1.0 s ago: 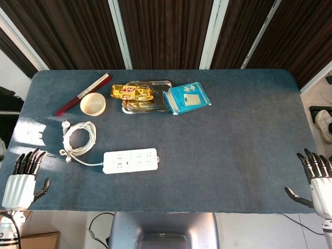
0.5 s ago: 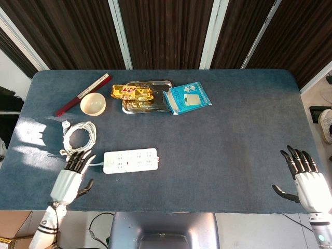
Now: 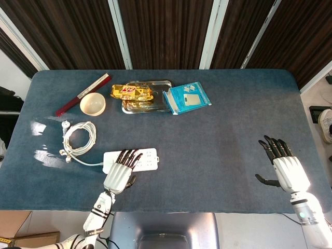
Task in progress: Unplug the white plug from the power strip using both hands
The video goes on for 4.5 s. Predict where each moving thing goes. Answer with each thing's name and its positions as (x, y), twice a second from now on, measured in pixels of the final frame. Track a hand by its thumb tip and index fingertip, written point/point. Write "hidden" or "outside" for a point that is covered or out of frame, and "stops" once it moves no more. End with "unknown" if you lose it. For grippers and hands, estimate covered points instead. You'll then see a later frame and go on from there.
white power strip with cord: (131, 161) (129, 158) (130, 159) (135, 163) (139, 166) stops
white square plug: (133, 163) (131, 161) (133, 163) (136, 166) (139, 169) (140, 169) (133, 166) (102, 167) (78, 175) (74, 174)
left robot hand: (135, 176)/(142, 154) (132, 168)/(136, 147) (134, 170)/(138, 154) (138, 174)/(142, 159) (142, 177)/(147, 162) (143, 176)/(148, 162) (137, 173)/(141, 158) (108, 173)/(113, 156) (89, 174)/(89, 149) (49, 177)/(43, 151)
right robot hand: (256, 175)/(259, 141) (249, 174)/(250, 140) (213, 172)/(202, 151) (182, 177)/(166, 164) (171, 178)/(155, 168) (171, 180)/(155, 170) (173, 178)/(157, 166) (186, 165)/(169, 147) (217, 165)/(206, 138) (275, 181)/(284, 143)

